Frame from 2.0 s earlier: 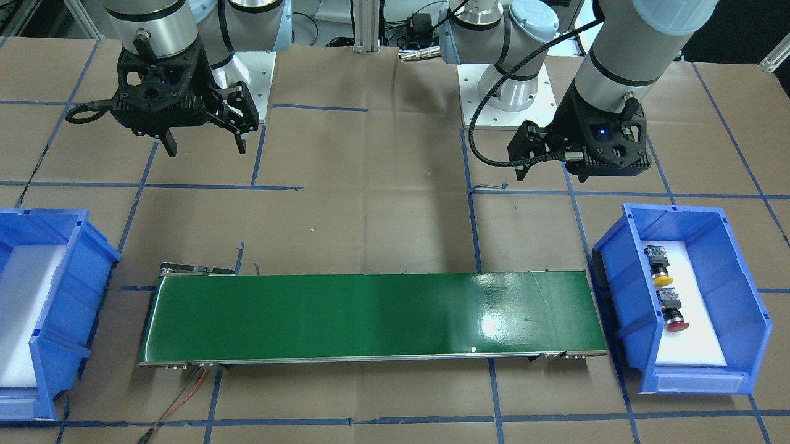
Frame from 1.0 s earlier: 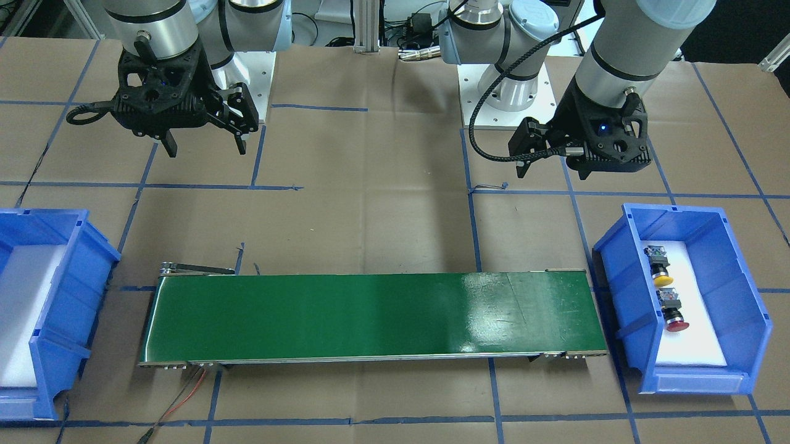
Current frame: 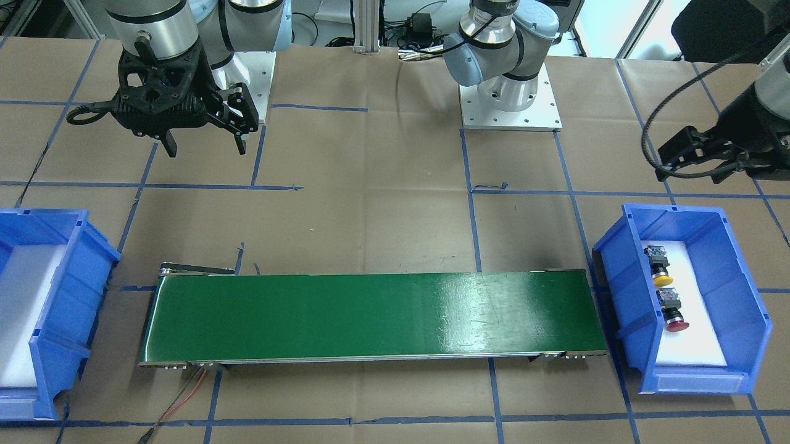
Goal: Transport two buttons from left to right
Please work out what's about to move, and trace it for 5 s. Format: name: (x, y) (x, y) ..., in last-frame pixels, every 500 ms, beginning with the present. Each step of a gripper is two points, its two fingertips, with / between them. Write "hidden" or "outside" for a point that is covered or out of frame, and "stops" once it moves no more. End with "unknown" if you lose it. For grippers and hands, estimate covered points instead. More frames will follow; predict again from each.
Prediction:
yellow push button: (658, 265) (658, 265) (658, 265) (658, 265) (658, 265) (658, 265) (674, 258) (691, 250) (705, 243) (650, 256) (587, 272)
robot's left gripper: (709, 179)/(658, 177) (750, 191)/(704, 188) (719, 222)/(675, 220) (694, 243)/(652, 241) (681, 253)/(641, 251) (675, 258)/(637, 257) (664, 261)/(643, 260) (679, 258)/(661, 258) (712, 228)/(692, 227) (688, 237)/(666, 236) (588, 254)/(567, 255)

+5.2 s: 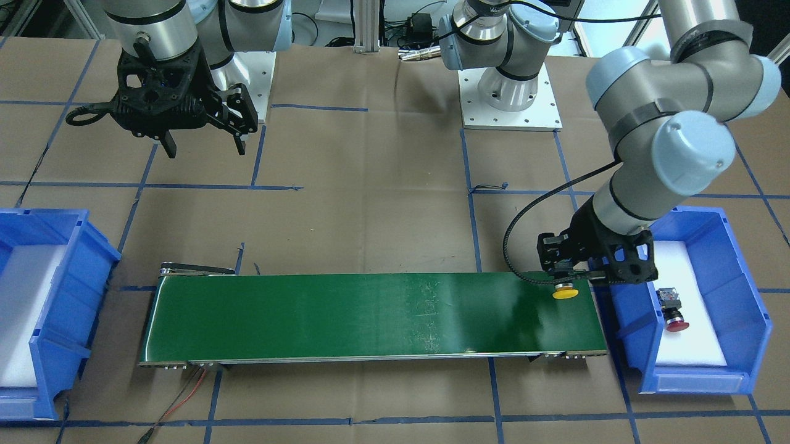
yellow push button: (563, 277) (552, 286) (540, 293) (529, 301) (516, 301) (504, 301) (494, 302) (482, 302) (468, 302) (453, 302) (437, 302)
robot's left gripper: (565, 264)/(545, 265) (547, 284)/(527, 286) (557, 291)/(528, 294) (593, 284)/(544, 289) (615, 252)/(562, 256) (661, 255)/(608, 259) (724, 249)/(672, 251) (748, 254)/(698, 253) (729, 282)/(682, 281) (704, 297)/(660, 296) (693, 298)/(650, 298)

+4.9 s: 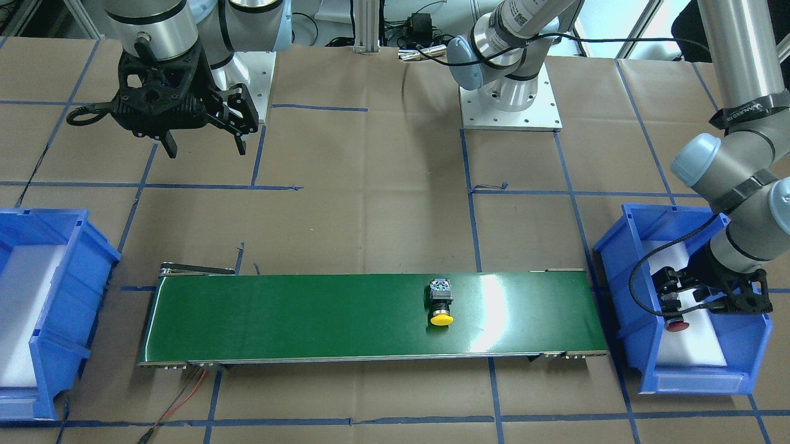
yellow push button: (439, 302) (428, 302) (416, 303) (404, 303) (391, 303) (378, 303) (366, 303) (355, 303) (343, 303) (329, 304) (314, 304)
red push button: (671, 310) (671, 310) (676, 310) (685, 306) (707, 288) (728, 270) (699, 269) (647, 277) (600, 285) (583, 294) (566, 303)
robot's left gripper: (694, 298)/(651, 298) (693, 302)/(650, 302) (695, 307)/(654, 307) (682, 310)/(663, 310) (697, 312)/(678, 312) (730, 273)/(709, 272) (710, 262)/(688, 260) (634, 270)/(612, 270) (596, 288)/(574, 288) (574, 300)/(554, 300) (567, 303)/(548, 303)

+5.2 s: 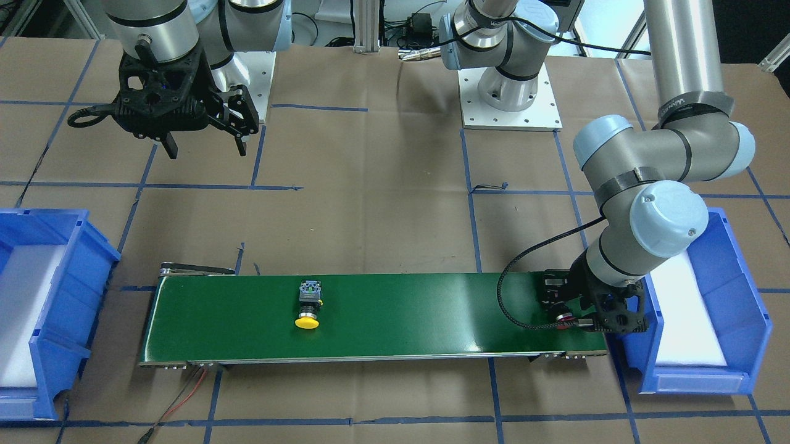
yellow push button: (309, 305) (299, 305) (290, 305) (274, 305) (255, 305) (242, 308) (231, 311) (221, 310) (129, 301) (11, 290) hidden
red push button: (559, 306) (550, 306) (542, 307) (526, 307) (508, 307) (496, 307) (484, 308) (472, 308) (461, 308) (449, 309) (438, 310)
robot's left gripper: (576, 305)/(547, 304) (607, 293)/(556, 292) (623, 255)/(566, 251) (607, 231)/(546, 226) (585, 219)/(523, 214) (580, 199)/(520, 194) (595, 197)/(535, 194) (596, 199)/(537, 196) (590, 204)/(532, 200) stops
robot's right gripper: (240, 151)/(176, 154) (240, 151)/(176, 154) (239, 156)/(176, 159) (239, 221)/(175, 224) (246, 290)/(189, 294) (253, 301)/(200, 304) (255, 304)/(206, 307) (240, 304)/(219, 305) (168, 292)/(143, 291) (7, 276)/outside outside

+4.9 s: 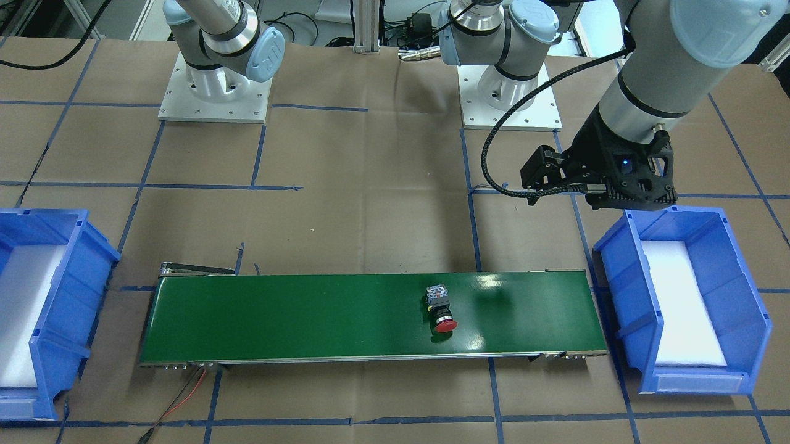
yellow push button: hidden hidden (19, 273) (31, 273) (43, 273) stops
red push button: (439, 310) (430, 310) (420, 310) (409, 310) (398, 310) (387, 310) (376, 310) (365, 311) (354, 311) (343, 311) (333, 311)
robot's right gripper: outside (15, 269)/outside (45, 272)/(23, 277) (57, 272)/(36, 277) (63, 267)/(17, 277) (27, 256)/outside outside (111, 231)/(45, 225) (207, 226)/(143, 219) (218, 238)/(157, 231) (222, 260)/(162, 254)

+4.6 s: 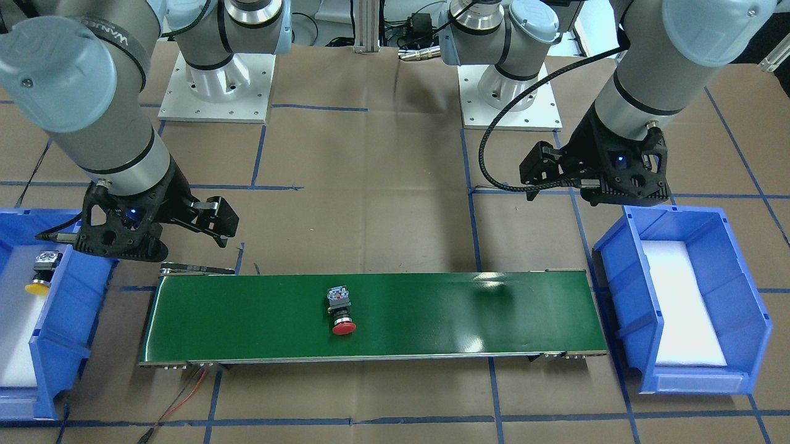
red push button: (341, 311) (330, 311) (319, 311) (312, 311) (299, 312) (286, 312) (275, 312) (262, 313) (249, 313) (235, 312) (197, 307)
robot's left gripper: (589, 201)/(531, 196) (590, 201)/(532, 197) (589, 201)/(532, 196) (588, 201)/(531, 196) (601, 199)/(544, 192) (627, 197)/(568, 192) (620, 201)/(563, 200) (601, 206)/(543, 208) (581, 213)/(521, 216) (575, 200)/(516, 203) (572, 191)/(514, 194)
robot's right gripper: (220, 241)/(160, 235) (223, 266)/(164, 260) (229, 275)/(172, 269) (232, 272)/(176, 266) (234, 274)/(179, 268) (244, 301)/(189, 296) (255, 307)/(201, 303) (258, 309)/(205, 306) (262, 313)/(212, 310) (257, 314)/(220, 312) (219, 307)/(197, 307)

